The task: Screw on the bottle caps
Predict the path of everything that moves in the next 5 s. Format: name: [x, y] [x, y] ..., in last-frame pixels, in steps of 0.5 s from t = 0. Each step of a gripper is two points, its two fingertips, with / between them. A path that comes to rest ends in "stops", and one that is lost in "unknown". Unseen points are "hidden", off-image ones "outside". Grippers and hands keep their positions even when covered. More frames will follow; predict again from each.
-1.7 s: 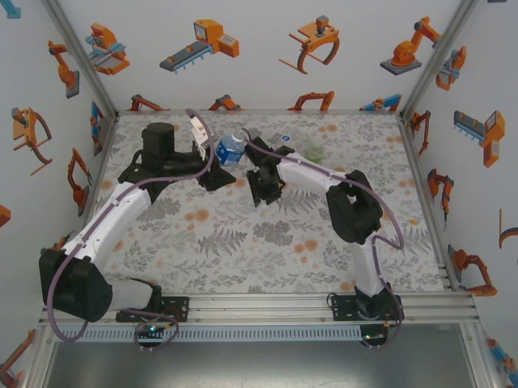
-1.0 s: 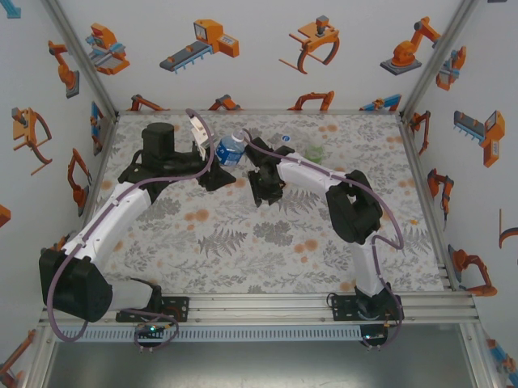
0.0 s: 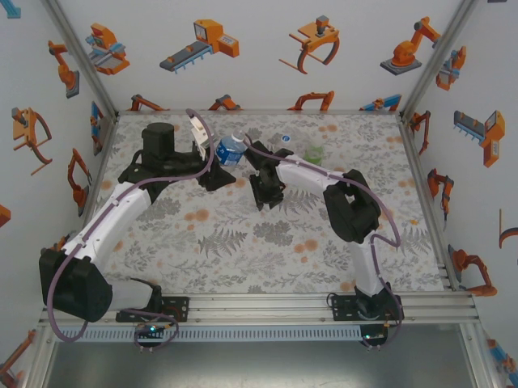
robot's right gripper: [257, 198]/[267, 196] [258, 200]/[266, 199] [256, 201]/[261, 201] [269, 199]/[278, 202] [265, 191]/[278, 191] [266, 200]/[278, 199] [265, 199]/[275, 198] [266, 200]/[275, 198] [265, 201]/[275, 200] [265, 201]/[274, 199] [264, 173]/[273, 170]

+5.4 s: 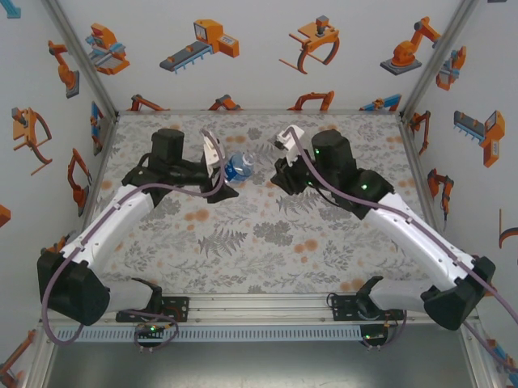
clear bottle with blue label: [238, 167] [242, 188] [242, 192] [242, 194] [242, 195] [240, 199] [238, 193] [236, 186] [239, 186] [243, 188] [244, 192]
white and blue bottle cap: hidden [272, 185] [265, 190] [262, 191] [260, 192] [258, 197] [255, 190] [252, 182] [256, 181] [261, 183] [262, 189]
robot's left gripper: [239, 168]/[242, 185] [240, 183]/[241, 202] [241, 186]/[241, 205] [240, 189]/[240, 208] [240, 190]/[240, 209] [239, 194]/[239, 213] [236, 191]/[236, 209] [234, 182]/[235, 200] [241, 181]/[241, 199] [243, 183]/[242, 201] [246, 188]/[243, 207]
robot's right gripper: [267, 168]/[274, 160] [262, 185]/[264, 173] [256, 191]/[257, 179] [252, 192]/[253, 180] [250, 195]/[250, 183] [250, 203]/[248, 191] [246, 187]/[250, 178] [252, 164]/[259, 168] [250, 159]/[264, 163] [254, 161]/[268, 152] [260, 196]/[263, 175]

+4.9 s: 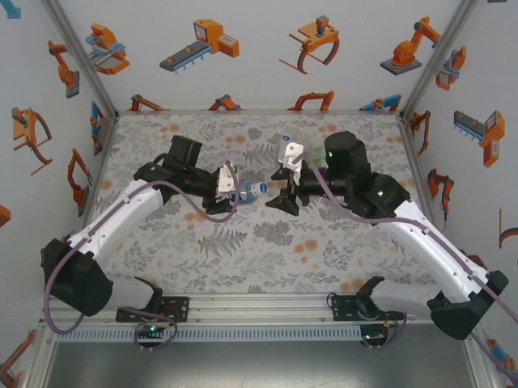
robot's right gripper: [261, 195]/[265, 173] [256, 195]/[257, 177] [254, 188]/[256, 178] [255, 165]/[262, 166] [256, 157]/[267, 162] [256, 170]/[264, 156] [258, 192]/[258, 172] [257, 196]/[256, 181] [257, 194]/[256, 181] [257, 179]/[263, 172] [261, 167]/[268, 171]

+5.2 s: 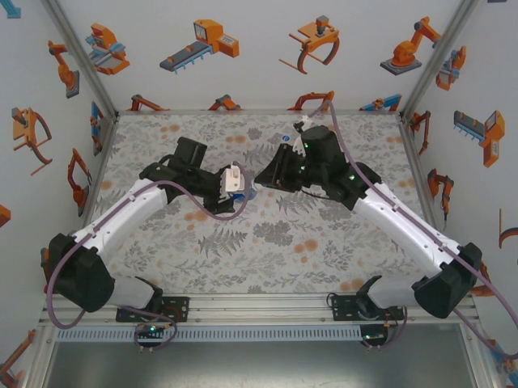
white and blue bottle cap: [258, 185] [263, 188] [264, 189] [265, 191] [263, 190] [262, 189] [263, 190] [264, 191] stops
robot's left gripper: [244, 189]/[243, 206] [249, 191]/[247, 209] [251, 193]/[249, 211] [251, 194]/[249, 212] [252, 194]/[249, 213] [250, 193]/[247, 211] [247, 191]/[246, 209] [252, 194]/[250, 212] stops
robot's right gripper: [262, 164]/[270, 168] [261, 164]/[272, 154] [258, 192]/[259, 174] [258, 195]/[259, 179] [259, 192]/[260, 180] [259, 176]/[265, 171] [264, 169]/[272, 172] [262, 168]/[274, 156] [258, 187]/[262, 168] [257, 191]/[259, 174] [257, 192]/[259, 179]

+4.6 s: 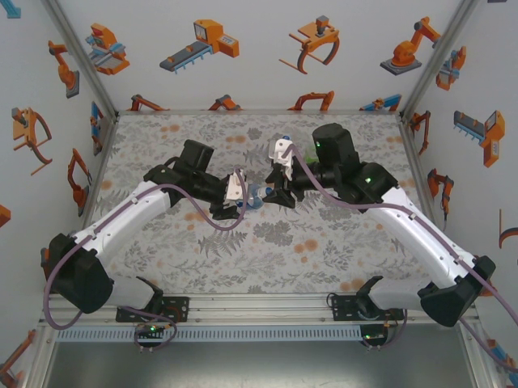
robot's right gripper: [257, 191]/[259, 175] [257, 193]/[259, 179] [258, 191]/[260, 180] [262, 174]/[269, 174] [264, 169]/[271, 172] [260, 183]/[266, 166] [261, 203]/[261, 185] [261, 199]/[262, 187] [263, 178]/[270, 177] [265, 173]/[275, 176] [262, 190]/[267, 174]

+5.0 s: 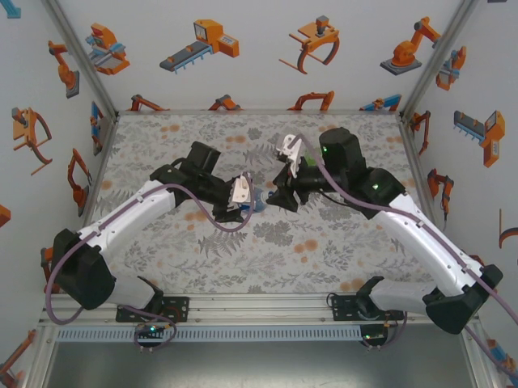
robot's right gripper: [262, 189]/[267, 173] [262, 197]/[263, 183] [261, 189]/[262, 187] [269, 175]/[272, 176] [268, 166]/[278, 164] [260, 190]/[264, 174] [260, 195]/[261, 186] [268, 177]/[274, 177] [269, 173]/[278, 177] [263, 180]/[272, 169] [262, 199]/[264, 182]

